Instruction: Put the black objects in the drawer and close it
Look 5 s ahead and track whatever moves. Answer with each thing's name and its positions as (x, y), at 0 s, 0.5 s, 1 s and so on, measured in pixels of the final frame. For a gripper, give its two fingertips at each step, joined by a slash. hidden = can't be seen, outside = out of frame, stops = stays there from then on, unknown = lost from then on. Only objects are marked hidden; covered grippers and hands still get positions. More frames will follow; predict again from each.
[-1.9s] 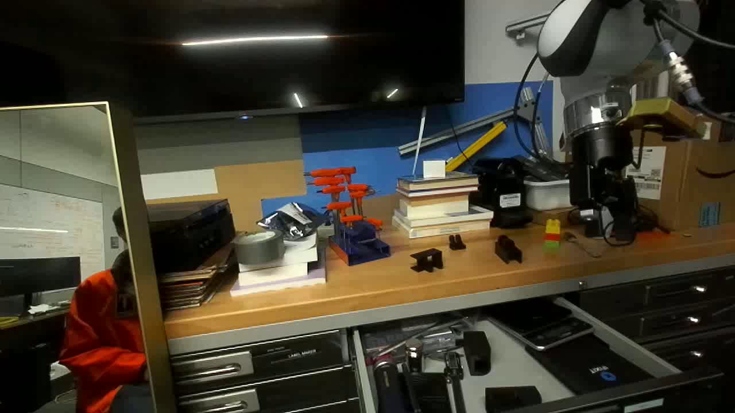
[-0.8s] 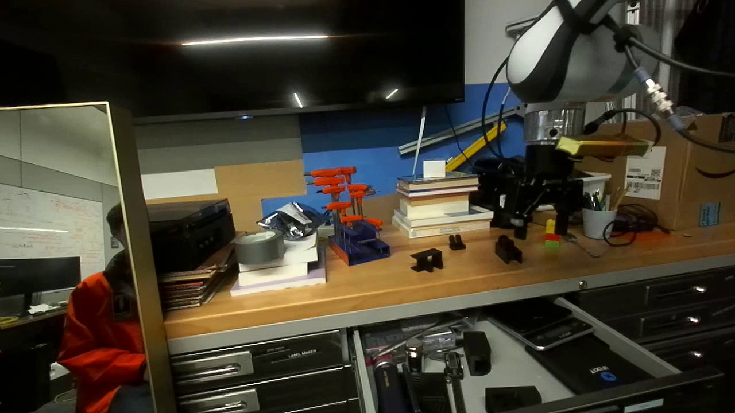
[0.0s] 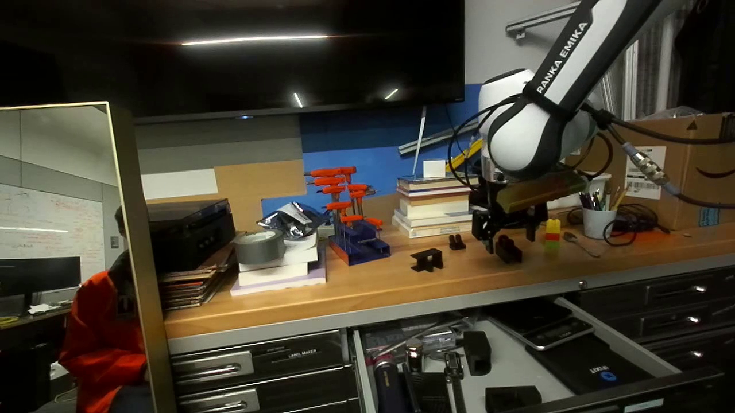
long black plastic clamp: (508, 249) (508, 249) (508, 249) (508, 249) (512, 249) (514, 262) (529, 310) (521, 321) (512, 332) (505, 342) (512, 338)
gripper: (528, 239)/(491, 251) (526, 234)/(491, 245) (535, 244)/(499, 252) (532, 254)/(502, 259) (523, 257)/(508, 259) (526, 271)/(511, 272) (543, 316)/(526, 318) (531, 346)/(515, 349) (516, 357)/(499, 360) (511, 347)/(495, 349) (519, 343)/(503, 346)

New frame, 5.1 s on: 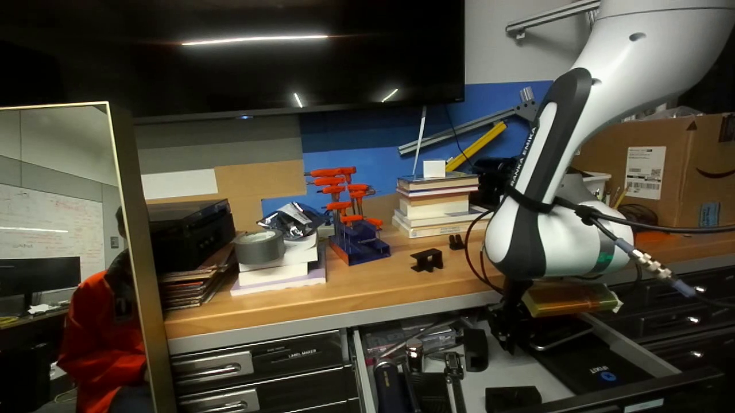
gripper: (520, 345)/(504, 347) (515, 354)/(499, 356) (523, 349)/(493, 353) (526, 326)/(487, 333) (506, 280)/(468, 288) (459, 256)/(422, 260) (440, 256)/(407, 262) (446, 264)/(419, 273) (448, 262)/(423, 272) (449, 260)/(425, 272) (440, 265)/(427, 272)

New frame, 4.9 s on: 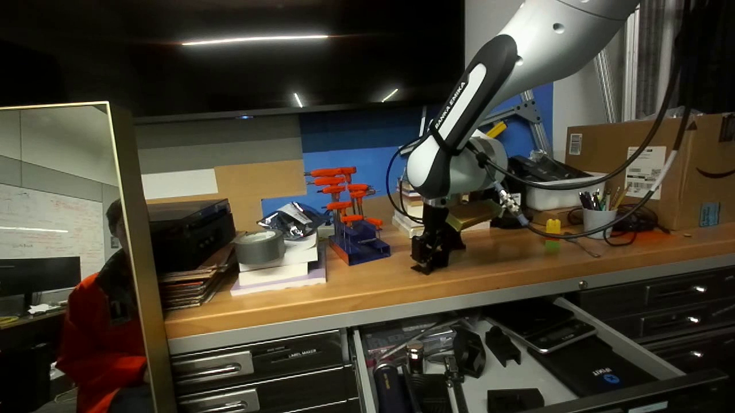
wide black plastic bracket: (427, 263) (430, 262) (452, 271) (485, 311) (505, 338) (506, 347) (507, 356) (508, 362) (505, 368) stops
gripper: (443, 265)/(426, 273) (442, 265)/(432, 270) (469, 272)/(457, 277) (509, 303)/(495, 309) (530, 343)/(514, 349) (525, 368)/(507, 370) (518, 364)/(500, 366) (523, 363)/(496, 365) (529, 338)/(487, 344) (512, 296)/(471, 304) (481, 245)/(444, 251)

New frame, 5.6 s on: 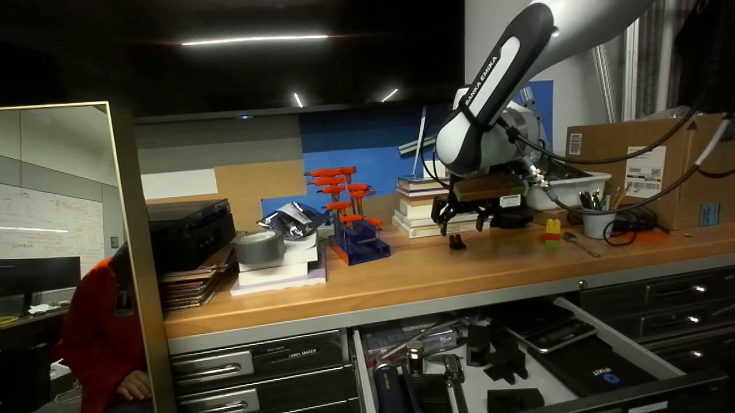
small black plastic clip: (457, 242) (457, 242) (457, 242) (458, 242) (458, 242) (468, 255) (477, 267) (486, 281) (481, 328) (479, 350) (478, 365)
gripper: (478, 229)/(445, 234) (472, 236)/(443, 241) (469, 235)/(442, 241) (461, 240)/(449, 243) (460, 242)/(452, 244) (470, 249)/(461, 251) (481, 260)/(471, 263) (486, 286)/(474, 288) (482, 322)/(470, 323) (477, 341)/(464, 341) (472, 352)/(459, 353)

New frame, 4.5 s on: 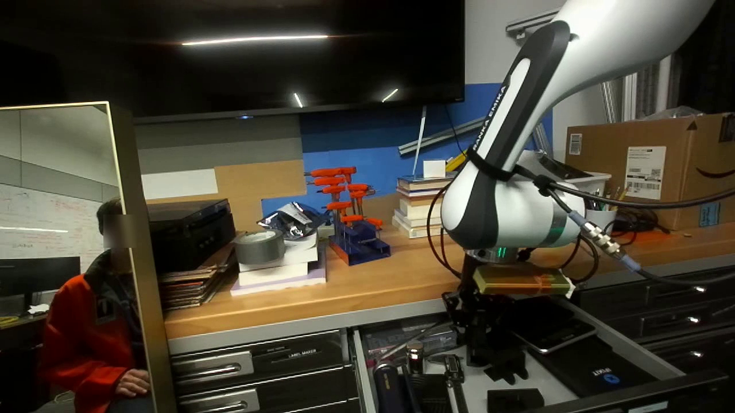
wide black plastic bracket: (505, 368) (505, 368) (505, 368) (505, 368) (505, 368) (505, 368) (505, 368) (505, 368) (502, 365) (499, 362) (493, 355)
small black plastic clip: (479, 351) (478, 366) (478, 377) (477, 383) (477, 384) (477, 384) (477, 384) (476, 384) (474, 380) (472, 376) (467, 367)
black rectangular block: (478, 345) hidden hidden (478, 345) (478, 345) (478, 345) (478, 345) (478, 345) (475, 342) (473, 339) (468, 333)
black tool drawer with grey interior: (528, 369) (528, 369) (528, 369) (528, 369) (528, 369) (528, 369) (528, 369) (528, 369) (524, 369) (521, 368) (513, 366)
gripper: (477, 341)/(464, 342) (472, 353)/(459, 354) (472, 361)/(459, 361) (487, 358)/(456, 358) (502, 338)/(459, 339) (513, 330)/(467, 328) (539, 343)/(489, 338) (568, 368)/(513, 356) (584, 409)/(525, 383) outside/(511, 384) (543, 406)/(499, 368)

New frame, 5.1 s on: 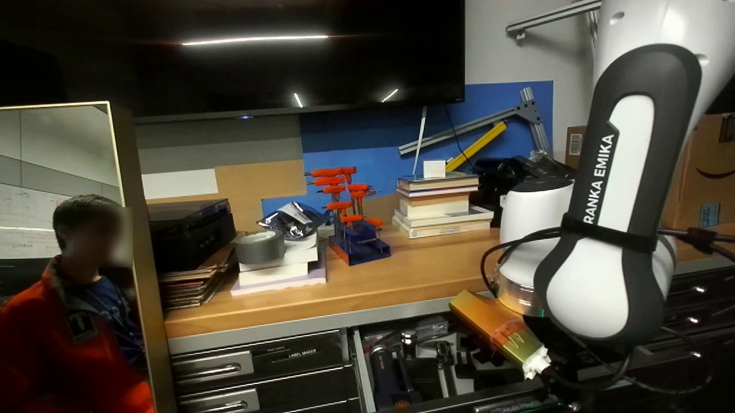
wide black plastic bracket: (491, 352) (482, 339) (474, 333) stops
small black plastic clip: (465, 365) (457, 352) (450, 343) stops
black tool drawer with grey interior: (511, 365) (500, 361) (493, 358) stops
gripper: (542, 402)/(498, 364) (537, 380)/(497, 342) (524, 361)/(483, 327) (531, 350)/(486, 322) (555, 343)/(504, 321) (612, 357)/(552, 340) (651, 380)/(583, 365) (683, 407)/(606, 393) outside/(591, 408) outside outside

